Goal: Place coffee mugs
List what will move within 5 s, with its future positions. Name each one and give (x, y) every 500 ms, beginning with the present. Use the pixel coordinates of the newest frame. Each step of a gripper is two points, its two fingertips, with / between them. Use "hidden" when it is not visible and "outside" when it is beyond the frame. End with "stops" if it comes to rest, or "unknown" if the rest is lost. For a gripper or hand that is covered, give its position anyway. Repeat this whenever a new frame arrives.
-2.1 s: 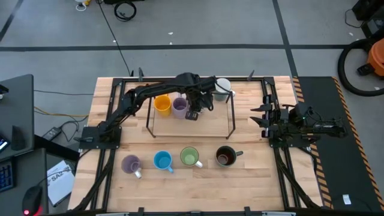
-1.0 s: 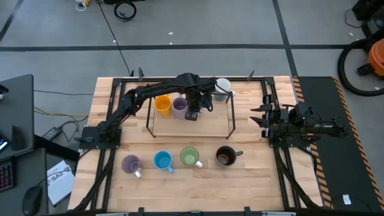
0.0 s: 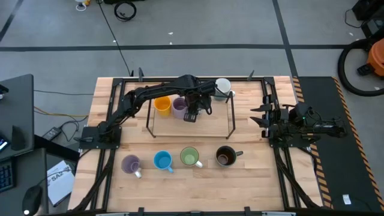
robot's left gripper: (196, 108)/(195, 114) (197, 105)/(195, 110) (213, 87)/(213, 93) (218, 79)/(218, 84) (212, 89)/(212, 93) (209, 101)/(209, 101) (203, 94)/(203, 94) (192, 101)/(192, 101) (183, 102)/(183, 102) (179, 104)/(179, 104) (178, 105)/(178, 105)
robot's right gripper: (250, 117)/(250, 110) (250, 117)/(250, 110) (250, 117)/(250, 110) (251, 117)/(251, 110) (250, 115)/(250, 108) (243, 114)/(244, 108) (236, 99)/(238, 94) (221, 87)/(223, 82) (215, 86)/(217, 82) (215, 83)/(218, 78) (213, 85)/(218, 80)

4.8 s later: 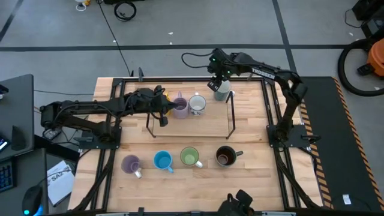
robot's right gripper: (213, 83)/(217, 78) (213, 89)/(218, 83) (212, 89)/(216, 85) (215, 94)/(216, 91) (217, 94)/(218, 93) (220, 96)/(220, 95) (221, 97)/(220, 94) (219, 96)/(219, 90) (212, 95)/(214, 88) (209, 96)/(211, 89) (214, 97)/(215, 93)

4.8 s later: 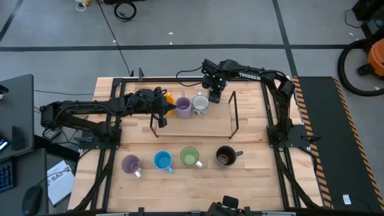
white and grey-green mug: (217, 88) (216, 89) (216, 90) (217, 91) (219, 98) (220, 104) (220, 106) (219, 105) stops
robot's right gripper: (213, 97)/(214, 92) (215, 96)/(215, 95) (219, 98)/(218, 97) (220, 97)/(219, 96) (223, 107)/(222, 105) (224, 111)/(223, 110) (225, 113)/(224, 112) (224, 114)/(223, 112) (223, 113)/(222, 110) (223, 111)/(221, 107) (224, 109)/(221, 104)

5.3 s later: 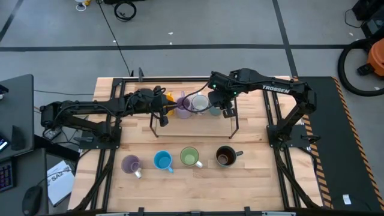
robot's right gripper: (218, 108)/(216, 102) (202, 111)/(202, 105) (198, 122)/(198, 116) (199, 125)/(199, 119) (198, 124)/(198, 119) (199, 123)/(199, 117) (200, 120)/(200, 115) (200, 120)/(200, 115) (199, 121)/(200, 116) (194, 125)/(194, 120) (187, 124)/(187, 119)

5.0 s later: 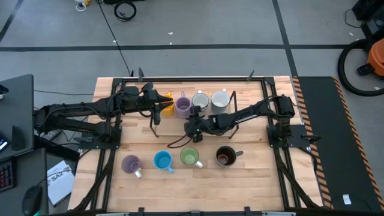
robot's left gripper: (173, 99)/(174, 102) (173, 99)/(174, 102) (173, 100)/(174, 103) (173, 103)/(174, 105) (174, 123)/(174, 126) (174, 127)/(173, 129) (173, 126)/(173, 129) (172, 123)/(172, 126) stops
robot's right gripper: (187, 124)/(187, 119) (185, 121)/(185, 116) (185, 122)/(185, 116) (191, 115)/(191, 109) (204, 128)/(203, 122) (214, 148)/(213, 142) (221, 157)/(215, 152) (222, 156)/(216, 156) (221, 157)/(215, 158) (221, 158)/(216, 160) (219, 159)/(217, 160)

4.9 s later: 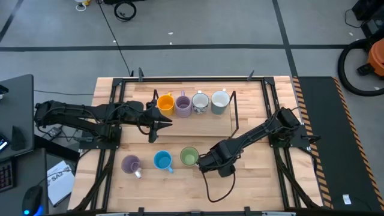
dark grey mug: (227, 156) (227, 157) (220, 156) (215, 149) (217, 132) (218, 126) (220, 124) stops
robot's right gripper: (219, 159)/(218, 160) (218, 158)/(216, 158) (213, 150)/(212, 149) (214, 140)/(214, 138) (218, 124)/(217, 122) (219, 117)/(219, 116) (221, 116)/(221, 113) (222, 116)/(222, 112) (223, 117)/(223, 111) (222, 115)/(222, 109) (209, 119)/(209, 113)

